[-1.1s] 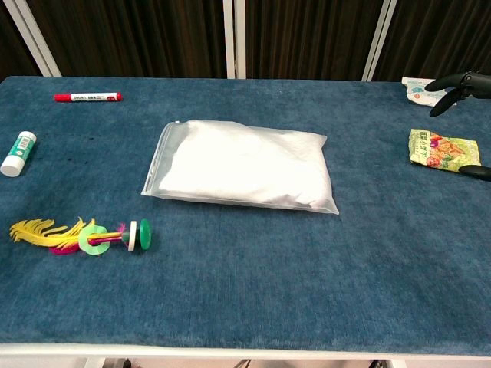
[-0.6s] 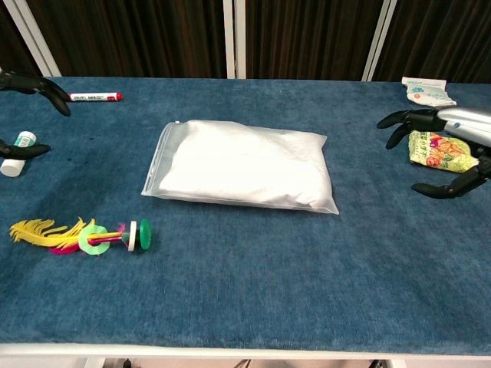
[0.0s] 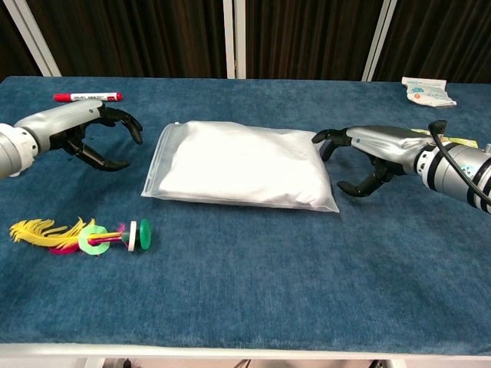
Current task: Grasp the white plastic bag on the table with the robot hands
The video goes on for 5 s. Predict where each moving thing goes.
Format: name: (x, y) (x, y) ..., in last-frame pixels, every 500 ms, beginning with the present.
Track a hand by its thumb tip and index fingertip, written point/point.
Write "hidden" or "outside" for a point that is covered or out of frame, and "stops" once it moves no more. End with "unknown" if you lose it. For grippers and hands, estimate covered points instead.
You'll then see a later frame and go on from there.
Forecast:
translucent plastic zip bag: (241, 166) (233, 163) (233, 162) (235, 162) (234, 161) (232, 162) (230, 163) (239, 162) (257, 159) (350, 149) (365, 149)
folded white garment: (246, 164) (236, 162) (235, 162) (238, 162) (237, 161) (235, 163) (233, 164) (222, 161) (204, 155) (149, 151) (148, 157)
left robot hand: (128, 163)/(140, 142) (145, 172)/(168, 134) (156, 168)/(185, 131) (162, 165)/(196, 130) (158, 161)/(191, 126) (154, 160)/(184, 126) (152, 162)/(182, 127) (143, 160)/(166, 127) (130, 156)/(141, 126) (71, 142)/(80, 112) (65, 149)/(81, 116)
right robot hand: (338, 184)/(323, 159) (322, 185)/(311, 159) (319, 186)/(305, 156) (321, 185)/(304, 153) (337, 164)/(320, 135) (328, 144)/(311, 123) (309, 141)/(296, 128) (317, 136)/(310, 126) (337, 126)/(335, 117) (419, 113)/(417, 103) (443, 120)/(433, 96)

